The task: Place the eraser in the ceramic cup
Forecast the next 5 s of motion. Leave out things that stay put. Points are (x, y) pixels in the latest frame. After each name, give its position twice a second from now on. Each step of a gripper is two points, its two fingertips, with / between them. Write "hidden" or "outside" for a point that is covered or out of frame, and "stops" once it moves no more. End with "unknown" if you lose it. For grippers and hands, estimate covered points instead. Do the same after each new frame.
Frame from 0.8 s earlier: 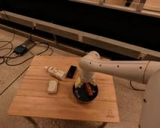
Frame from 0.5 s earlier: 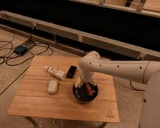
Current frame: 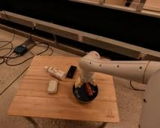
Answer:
robot's right gripper: (93, 86)/(76, 89) (93, 87)/(76, 89) (93, 87)/(76, 89) (92, 86)/(76, 89) (85, 80)/(69, 83) (80, 75)/(65, 78) (76, 71)/(62, 74) (76, 69)/(62, 71) (79, 69)/(65, 71) (78, 71)/(67, 72) (74, 71)/(70, 71)

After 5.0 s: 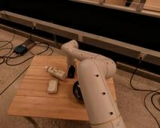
black eraser: (72, 71) (71, 69) (70, 64) (74, 58) (79, 54) (85, 55) (88, 58) (89, 60) (88, 62) (88, 67) (88, 69)
robot's right gripper: (74, 71)/(70, 71) (71, 68)/(70, 68) (70, 63)/(69, 63) (72, 55)/(71, 55) (79, 52)/(79, 51) (86, 52)/(85, 52) (90, 55)/(89, 55) (92, 57)/(86, 56) (95, 59)/(82, 57) (95, 59)/(82, 57) (94, 59)/(80, 58)

